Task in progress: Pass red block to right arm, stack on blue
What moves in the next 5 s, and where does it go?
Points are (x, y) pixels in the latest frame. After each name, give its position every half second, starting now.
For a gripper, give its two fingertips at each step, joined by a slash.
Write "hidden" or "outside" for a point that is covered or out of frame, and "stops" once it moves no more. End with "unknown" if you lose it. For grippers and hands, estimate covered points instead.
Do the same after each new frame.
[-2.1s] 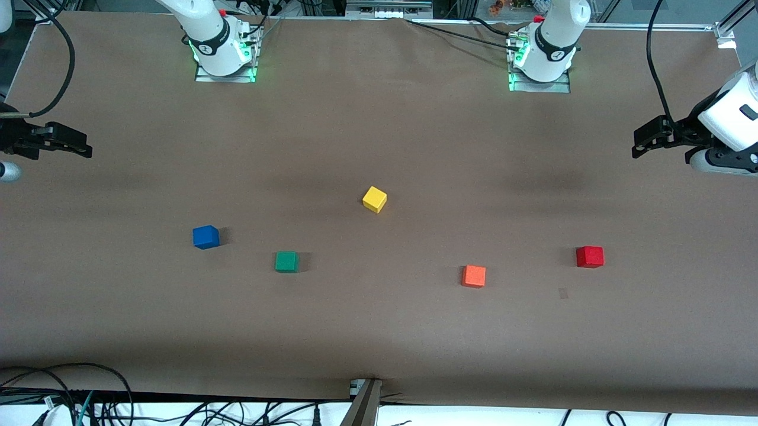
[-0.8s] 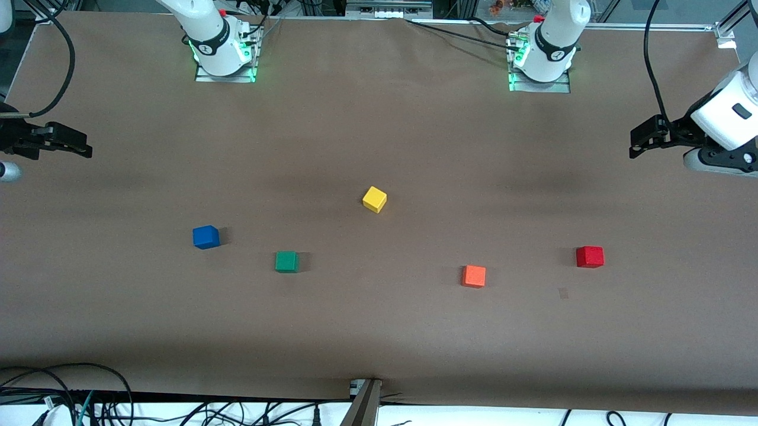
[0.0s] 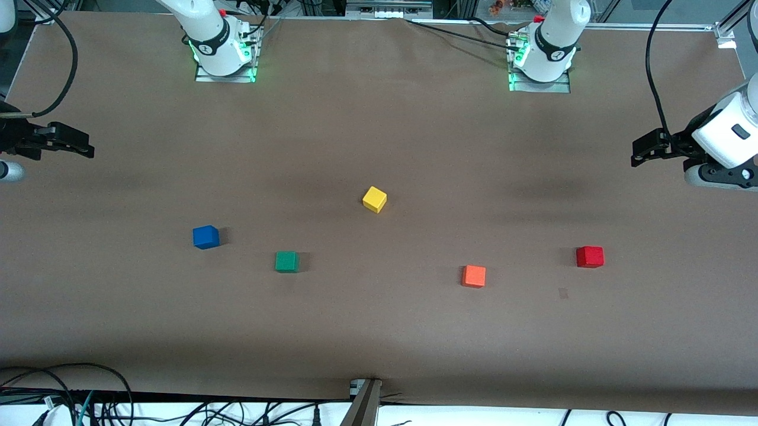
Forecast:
robot's left gripper: (634, 161)/(681, 166) (632, 164)/(679, 169) (635, 171)/(683, 176) (636, 182)/(685, 186) (652, 210)/(699, 220) (689, 217)/(728, 241) (697, 230)/(721, 262) (670, 240)/(681, 274) (650, 238)/(659, 270) (625, 245)/(634, 277) (607, 246)/(613, 277)
robot's right gripper: (42, 155)/(91, 153) (42, 155)/(91, 153) (42, 155)/(91, 153) (42, 155)/(90, 153) (42, 155)/(90, 153) (42, 155)/(90, 153) (42, 155)/(90, 153) (45, 157)/(94, 155) (52, 160)/(100, 157) (58, 162)/(105, 158) (62, 162)/(109, 158)

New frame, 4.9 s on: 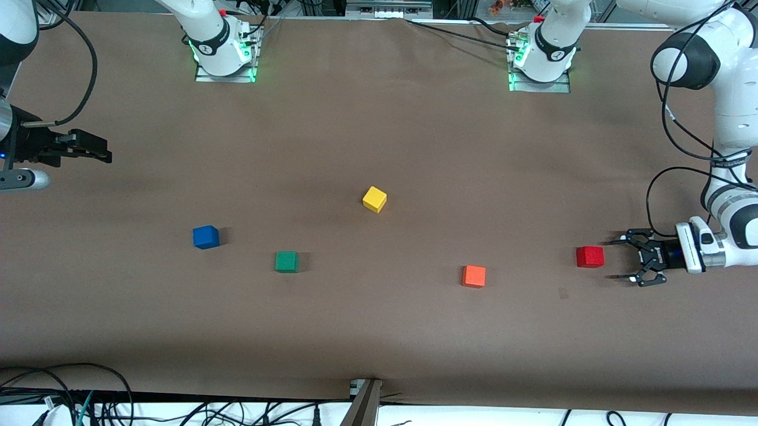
red block: (590, 257) (590, 257) (590, 257) (590, 257) (590, 257) (589, 256) (543, 257) (494, 259) (433, 264) (377, 263) (349, 261)
robot's left gripper: (610, 245)/(616, 277) (598, 246)/(604, 277) (593, 246)/(599, 276) (588, 245)/(592, 276) (584, 247)/(587, 272) (582, 250)/(584, 268) (555, 255)/(558, 274) (494, 250)/(493, 271) (424, 253)/(424, 276) (366, 255)/(368, 279) (341, 251)/(345, 275)
robot's right gripper: (61, 162)/(108, 158) (66, 163)/(113, 158) (70, 163)/(116, 158) (71, 164)/(117, 159) (80, 168)/(124, 163) (83, 169)/(127, 164) (96, 173)/(138, 167) (163, 187)/(192, 179) (227, 212)/(246, 206) (285, 223)/(305, 216) (301, 231)/(320, 226)

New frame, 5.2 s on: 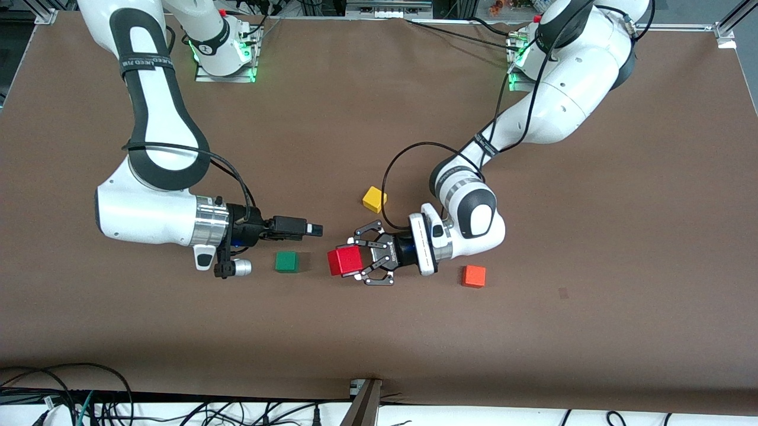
red block: (345, 260) (340, 258) (334, 256) (332, 254) (332, 254) (329, 256) (303, 259) (241, 257) (190, 251) (185, 243) (191, 232)
robot's left gripper: (336, 250)/(341, 274) (322, 244)/(328, 268) (323, 244)/(328, 269) (322, 244)/(327, 268) (322, 244)/(327, 268) (324, 239)/(333, 276) (356, 250)/(365, 293) (439, 260)/(445, 301) (507, 249)/(506, 286) (584, 230)/(577, 265) (626, 238)/(622, 274)
robot's right gripper: (303, 236)/(322, 232) (316, 245)/(336, 243) (316, 248)/(336, 247) (318, 251)/(337, 249) (325, 252)/(337, 250) (323, 253)/(335, 251) (303, 256)/(316, 254) (235, 255)/(254, 249) (169, 252)/(189, 247) (172, 242)/(192, 237) (178, 231)/(198, 226)

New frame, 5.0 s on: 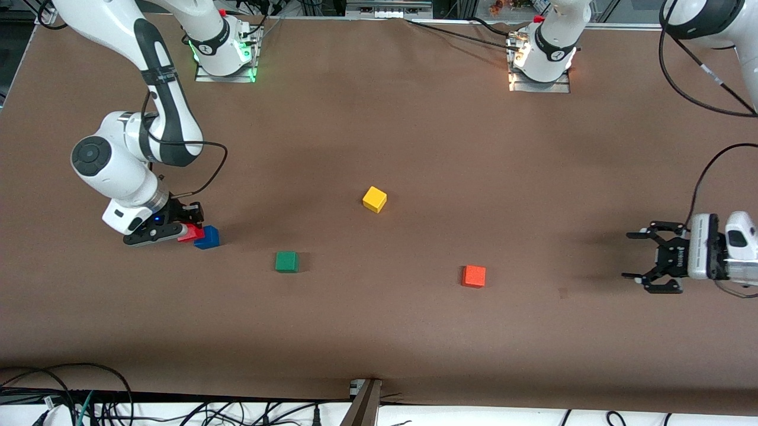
robot's left gripper: (625, 238)/(621, 274) (675, 226)/(673, 266) (684, 170)/(690, 218) (649, 109)/(685, 151) (623, 120)/(672, 143) (617, 133)/(666, 146) (607, 133)/(656, 141) (609, 135)/(658, 143) (632, 146)/(680, 150) stops
robot's right gripper: (178, 231)/(198, 226) (182, 233)/(202, 229) (185, 232)/(204, 227) (185, 231)/(204, 227) (187, 232)/(207, 228) (188, 232)/(207, 228) (188, 232)/(207, 228) (184, 233)/(209, 228) (174, 236)/(208, 229) (141, 214)/(179, 205) (112, 175)/(152, 164)

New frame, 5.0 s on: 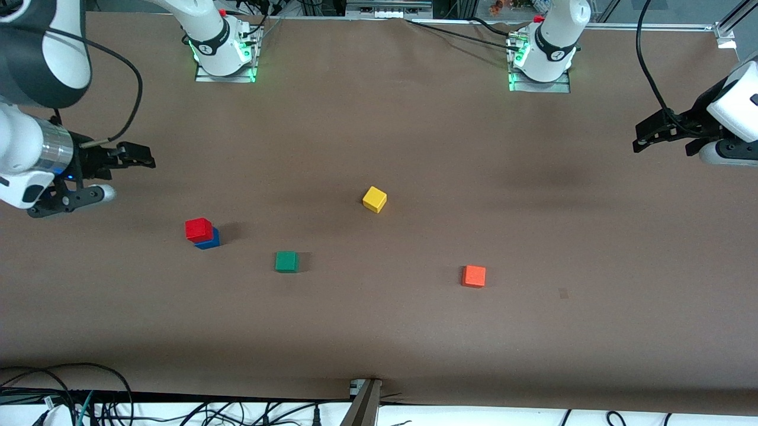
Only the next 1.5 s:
robot's right gripper: (112, 175)/(152, 164) (78, 147)/(123, 136) (45, 116)/(93, 107) (55, 117)/(101, 112)

